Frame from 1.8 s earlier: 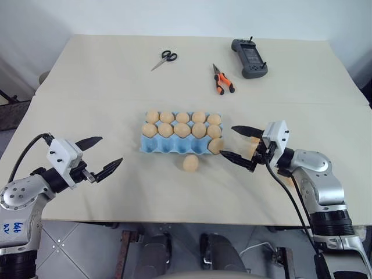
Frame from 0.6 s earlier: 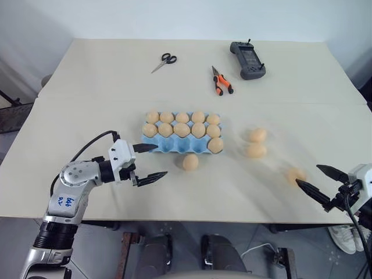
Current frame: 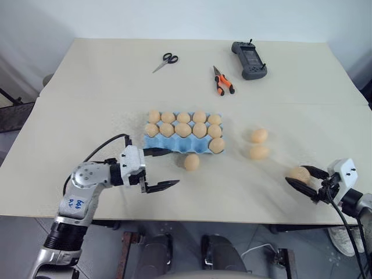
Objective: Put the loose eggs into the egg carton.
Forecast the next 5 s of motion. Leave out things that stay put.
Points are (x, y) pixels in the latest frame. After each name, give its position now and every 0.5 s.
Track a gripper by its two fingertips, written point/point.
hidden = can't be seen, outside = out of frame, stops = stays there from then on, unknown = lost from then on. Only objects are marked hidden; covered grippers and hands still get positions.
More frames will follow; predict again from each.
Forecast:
brown egg: (299, 175) (247, 154) (209, 143) (200, 143) (201, 145) (199, 144) stops
brown egg: (259, 152) hidden hidden hidden (257, 152) (256, 152) (253, 151) (230, 148) (199, 145) (182, 145) (179, 144)
left gripper: (173, 151)/(180, 181) (139, 148)/(153, 172) (124, 147)/(142, 168) (126, 147)/(145, 168) (127, 148)/(144, 169) (141, 149)/(155, 172) (166, 149)/(174, 176) (150, 150)/(162, 174) (130, 150)/(147, 171) (128, 147)/(146, 168) (137, 144)/(154, 165)
right gripper: (300, 166)/(285, 177) (249, 146)/(233, 160) (211, 136)/(197, 151) (205, 130)/(192, 150) (243, 138)/(228, 160) (267, 144)/(251, 164) (269, 142)/(253, 161) (229, 140)/(219, 158) (189, 138)/(183, 155) (188, 137)/(181, 153) (228, 129)/(215, 148)

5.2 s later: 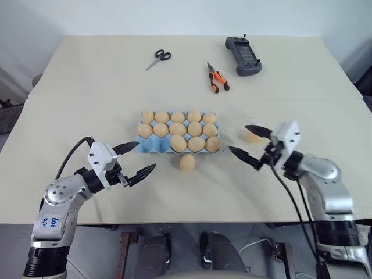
brown egg: (253, 135) (252, 135) (252, 137) (246, 136) (214, 125) (163, 134) (159, 145) stops
brown egg: (187, 163) (187, 162) (188, 162) (187, 162) (185, 163) (186, 164) (185, 163) (185, 163) (186, 161) (185, 162) (176, 161)
left gripper: (140, 142)/(156, 164) (150, 140)/(164, 163) (161, 140)/(173, 165) (160, 141)/(171, 166) (126, 145)/(143, 164) (111, 148)/(131, 166) (116, 147)/(136, 166) (132, 149)/(149, 169) (138, 149)/(153, 170) (126, 153)/(142, 173) (123, 156)/(139, 176)
right gripper: (244, 126)/(228, 146) (275, 138)/(255, 154) (254, 132)/(240, 148) (234, 128)/(227, 141) (201, 119)/(196, 131) (153, 124)/(148, 141) (163, 123)/(155, 151) (220, 141)/(211, 166) (225, 154)/(218, 179) (189, 158)/(184, 184) (173, 152)/(166, 176)

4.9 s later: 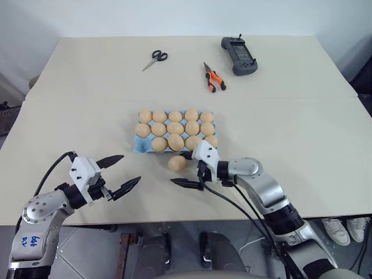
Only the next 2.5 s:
brown egg: (177, 163) (169, 150) (160, 136) (147, 136) (144, 142) (141, 146)
left gripper: (124, 156)/(141, 177) (116, 155)/(134, 174) (108, 154)/(128, 172) (105, 154)/(127, 171) (106, 153)/(128, 170) (106, 150)/(128, 168)
right gripper: (177, 155)/(170, 180) (159, 142)/(153, 162) (141, 130)/(137, 144) (153, 123)/(147, 141) (178, 120)/(170, 144) (213, 125)/(204, 152)

